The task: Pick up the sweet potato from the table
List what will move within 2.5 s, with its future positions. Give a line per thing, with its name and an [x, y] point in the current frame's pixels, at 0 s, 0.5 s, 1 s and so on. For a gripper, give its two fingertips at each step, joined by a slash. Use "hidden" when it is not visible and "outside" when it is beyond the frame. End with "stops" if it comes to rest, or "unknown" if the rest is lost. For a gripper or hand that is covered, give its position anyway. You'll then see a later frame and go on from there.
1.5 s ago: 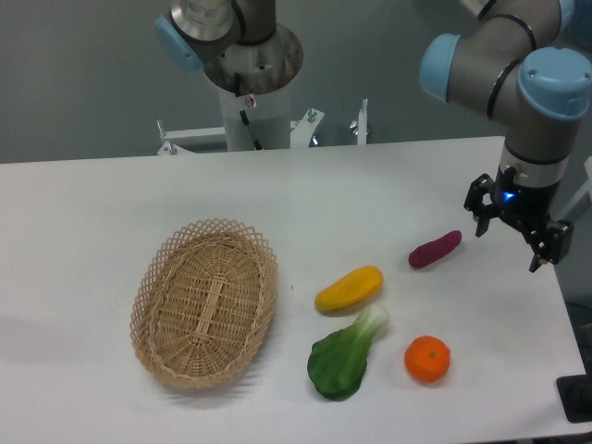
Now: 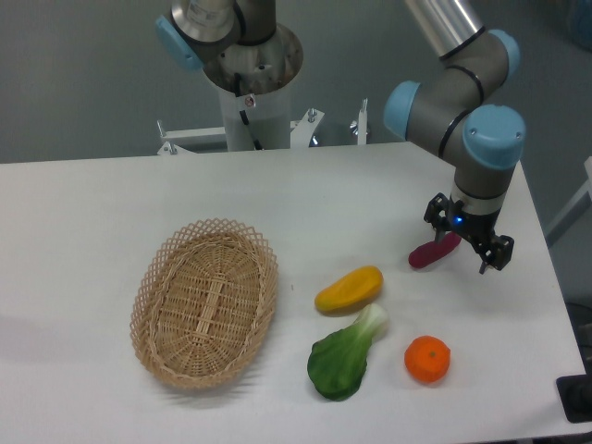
purple sweet potato: [435, 250] [434, 252] [434, 254] [434, 256] [446, 271] [445, 294]
gripper: [483, 267]/[442, 239] [472, 257]/[435, 228] [462, 253]/[426, 224] [453, 250]/[442, 241] [467, 255]/[460, 249] [469, 287]/[459, 282]

